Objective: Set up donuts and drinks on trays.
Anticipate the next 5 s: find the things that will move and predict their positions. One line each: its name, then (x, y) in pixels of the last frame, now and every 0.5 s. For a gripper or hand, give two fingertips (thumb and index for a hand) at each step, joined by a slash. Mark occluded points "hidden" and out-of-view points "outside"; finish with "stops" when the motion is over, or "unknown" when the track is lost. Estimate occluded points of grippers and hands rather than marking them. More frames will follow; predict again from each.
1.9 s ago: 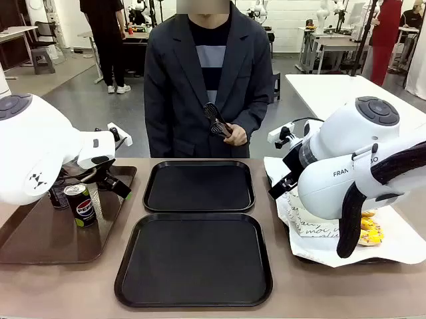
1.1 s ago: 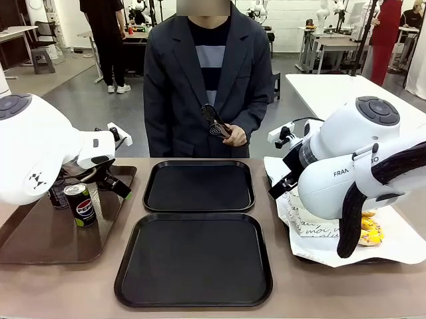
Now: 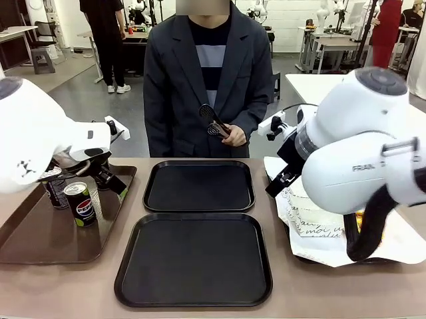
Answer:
metal tongs: (217, 124) (218, 124) (218, 125) (232, 129) (246, 133) (260, 136) (274, 140) (288, 144) (302, 148) (316, 152) (330, 156)
hand on the right: (224, 125)/(222, 141) (225, 126)/(223, 142) (226, 126)/(223, 142) (238, 129)/(237, 143) (251, 131)/(252, 145) (264, 134)/(266, 146) (277, 136)/(280, 147) (290, 138)/(295, 148) (302, 141)/(309, 149) (315, 143)/(323, 150) (328, 146)/(338, 152)
robot's left gripper: (123, 194)/(103, 178) (110, 191)/(90, 173) (102, 185)/(80, 164) (99, 166)/(79, 164) (49, 129)/(47, 154) outside outside outside stops
robot's right gripper: (292, 175)/(270, 194) (316, 183)/(289, 205) (326, 181)/(298, 203) (331, 159)/(305, 162) (400, 155)/(401, 133) outside outside outside outside outside outside

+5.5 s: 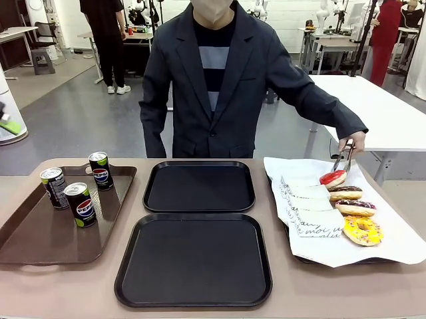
red glazed donut: (333, 179) (339, 140) (326, 131) (313, 120) (249, 115) (208, 116) (201, 126) (198, 138) (219, 225) (234, 273) (233, 273)
white paper holder with script: (301, 187) (301, 187) (301, 187) (279, 165) (229, 150) (198, 141) (198, 141) (200, 147) (222, 239) (234, 280) (234, 280)
metal tongs: (344, 159) (338, 145) (324, 136) (313, 126) (267, 120) (239, 116) (241, 112) (248, 112) (256, 120) (263, 123) (248, 122)
hand on the left: outside (208, 133)/(206, 140) (282, 169)/(285, 185) (263, 154)/(265, 164) (214, 138)/(215, 148) (185, 129)/(185, 138) (184, 130)/(183, 138) (184, 136)/(182, 144) (202, 215)/(199, 235) (212, 259)/(202, 280) (178, 185)/(172, 194)
hand on the right: (341, 148)/(352, 153) (331, 132)/(343, 136) (315, 140)/(322, 144) (313, 130)/(307, 138) (276, 122)/(272, 130) (254, 116)/(250, 126) (253, 116)/(248, 128) (255, 123)/(244, 132) (262, 128)/(249, 138) (261, 127)/(254, 138) (250, 127)/(241, 139)
robot's left gripper: (14, 132)/outside (59, 159)/(23, 161) (88, 182)/(53, 180) (89, 181)/(55, 180) (90, 182)/(56, 180) (95, 191)/(61, 190) (94, 194)/(60, 194) (96, 199)/(62, 200) (95, 200)/(64, 202) (89, 202)/(76, 203) (83, 200)/(81, 201)

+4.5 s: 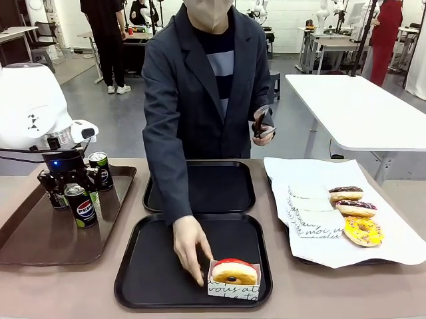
black Pepsi can: (81, 205) (76, 197) (64, 179) (58, 174) (96, 191) (135, 221) (150, 228) (159, 230) (165, 231) stops
chocolate glazed donut: (345, 194) (345, 194) (345, 194) (345, 194) (345, 194) (345, 194) (345, 191) (343, 188) (341, 177) (329, 152) (312, 134)
white paper holder with script: (309, 197) (309, 197) (309, 197) (309, 197) (309, 197) (309, 197) (309, 197) (309, 197) (309, 197) (309, 197) (294, 190)
metal tongs: (263, 123) (248, 122) (235, 119) (233, 117) (246, 121) (301, 134) (333, 146) (358, 157) (366, 159) (339, 148) (314, 139)
hand on the left: (212, 259)/(202, 280) (178, 185)/(172, 194) outside outside outside outside outside outside outside outside (272, 168)/(269, 175)
hand on the right: (261, 127)/(254, 138) (250, 127)/(241, 139) (240, 126)/(229, 138) (237, 124)/(227, 137) (248, 125)/(239, 137) (302, 132)/(312, 143) (335, 139)/(348, 149) (361, 145)/(372, 155) (368, 147)/(378, 157) (336, 143)/(343, 150) (309, 138)/(314, 144)
robot's left gripper: (89, 202)/(76, 203) (83, 200)/(81, 201) (75, 171)/(51, 172) (71, 168)/(47, 169) (107, 178)/(84, 178) (148, 223)/(125, 218) (175, 229)/(154, 225) (181, 229)/(161, 224) (183, 229)/(157, 221) (179, 219)/(147, 210) (164, 213)/(129, 202)

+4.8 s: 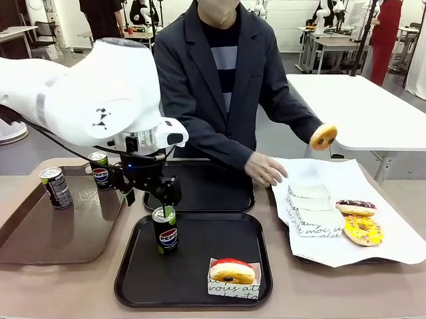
chocolate glazed donut: (323, 137) (295, 128) (266, 120) (238, 112) (201, 121) (195, 134) (203, 143) (222, 168) (230, 187) stops
white paper holder with script: (309, 197) (271, 180) (233, 162) (196, 144) (196, 144) (196, 143) (204, 152) (221, 176) (229, 192) stops
metal tongs: (323, 142) (300, 136) (278, 130) (255, 125) (231, 124) (229, 123) (239, 115) (250, 116) (249, 115) (243, 115) (237, 114)
hand on the left: (286, 174)/(282, 181) (252, 160)/(249, 167) (217, 145)/(217, 154) (183, 131)/(184, 140) (182, 132)/(184, 139) (182, 133)/(183, 139) (189, 142)/(190, 149) (204, 166)/(205, 175) (212, 180)/(211, 191) outside outside
hand on the right: (316, 140)/(322, 146) (299, 135)/(301, 142) (281, 130)/(280, 139) (264, 125)/(259, 136) (240, 120)/(238, 131) (237, 121)/(234, 133) (244, 122)/(238, 135) (250, 125)/(242, 135) (249, 125)/(242, 135) (244, 125)/(235, 135) (238, 125)/(228, 134)
robot's left gripper: (168, 215)/(134, 204) (160, 211)/(125, 201) (162, 213)/(126, 203) (128, 187)/(92, 183) (68, 165)/(31, 168) (65, 163)/(28, 167) (66, 163)/(29, 166) (66, 165)/(34, 165) (70, 172)/(38, 173) (68, 178)/(36, 179) (69, 182)/(38, 183)

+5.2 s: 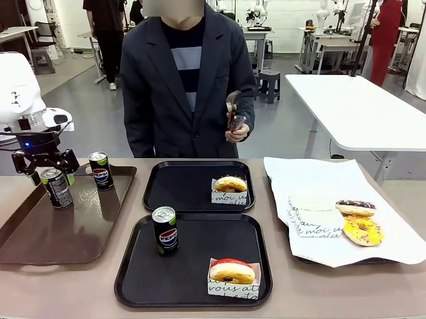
black Pepsi can: (57, 188) (57, 188) (57, 188) (57, 188) (58, 187) (49, 176) (38, 165) (29, 160) (40, 155) (86, 149) (105, 163)
dark donut with pink sprinkles: (355, 209) (355, 209) (355, 209) (355, 208) (354, 207) (346, 184) (336, 157) (322, 137) (313, 123) (308, 122) (284, 117)
white paper holder with script: (311, 209) (311, 209) (311, 209) (311, 209) (311, 209) (311, 209) (311, 209) (311, 209) (311, 209) (298, 195) (215, 150)
metal tongs: (234, 114) (284, 127) (340, 147) (379, 172) (379, 187) (362, 172) (340, 152) (317, 141) (302, 133) (299, 134) (287, 130)
hand on the left: outside outside outside outside outside outside (200, 135)/(200, 145) (257, 173)/(259, 185) (293, 197)/(296, 210) (289, 177)/(293, 190) (202, 135)/(203, 148)
hand on the right: (236, 125)/(226, 134) (283, 128)/(290, 138) (341, 137)/(357, 149) (387, 154)/(400, 167) (391, 170)/(399, 185) (368, 159)/(378, 171) (339, 144)/(350, 152) (314, 138)/(318, 146) (298, 133)/(298, 142) (296, 136)/(295, 144) (290, 130)/(283, 142)
robot's left gripper: (71, 184)/(40, 184) (72, 187)/(41, 187) (72, 187)/(42, 187) (68, 190)/(47, 190) (65, 190)/(51, 190) (67, 188)/(48, 189) (45, 163)/(22, 164) (35, 157)/(10, 159) (42, 158)/(18, 159) (96, 151)/(76, 149) (127, 167)/(110, 163)

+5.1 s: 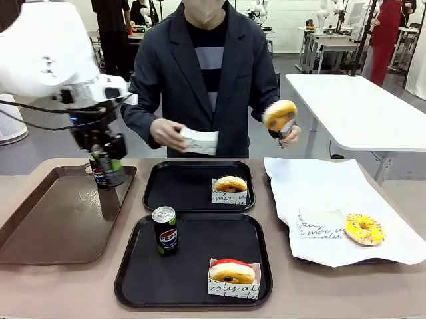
black Pepsi can: (109, 165) (51, 185) (53, 185) (95, 178) (86, 182) (73, 185) (57, 186) (71, 182) (111, 173) (132, 174) (99, 185)
dark donut with pink sprinkles: (280, 116) (225, 96) (196, 115) (195, 120) (216, 171) (232, 215) (233, 232) stops
white paper holder with script: (198, 141) (184, 132) (193, 130) (194, 127) (216, 179) (233, 225) (233, 239) stops
metal tongs: (284, 129) (250, 112) (231, 110) (230, 108) (250, 104) (266, 101) (266, 102) (250, 103) (234, 102) (245, 104) (270, 104)
hand on the left: (185, 127)/(185, 140) (170, 122)/(172, 132) (178, 120)/(180, 128) (180, 119)/(181, 126) (198, 166)/(200, 180) (213, 207)/(213, 227) (206, 206)/(200, 223) (178, 145)/(174, 150) outside (190, 139)/(187, 146) (276, 166)/(272, 175)
hand on the right: (288, 128)/(281, 142) (256, 110)/(256, 118) (240, 103)/(236, 114) (240, 104)/(237, 114) (257, 107)/(252, 117) (272, 110)/(265, 120) (271, 111)/(264, 121) (254, 114)/(247, 123) (238, 114)/(232, 122) (250, 114)/(243, 123) (271, 114)/(265, 122)
robot's left gripper: (117, 169)/(100, 164) (59, 188)/(43, 181) (60, 189)/(45, 182) (101, 183)/(86, 175) (137, 178)/(122, 171) (71, 191)/(57, 182) (64, 190)/(49, 181) (75, 187)/(60, 178) (119, 178)/(104, 170) (148, 178)/(133, 171) (108, 189)/(94, 180)

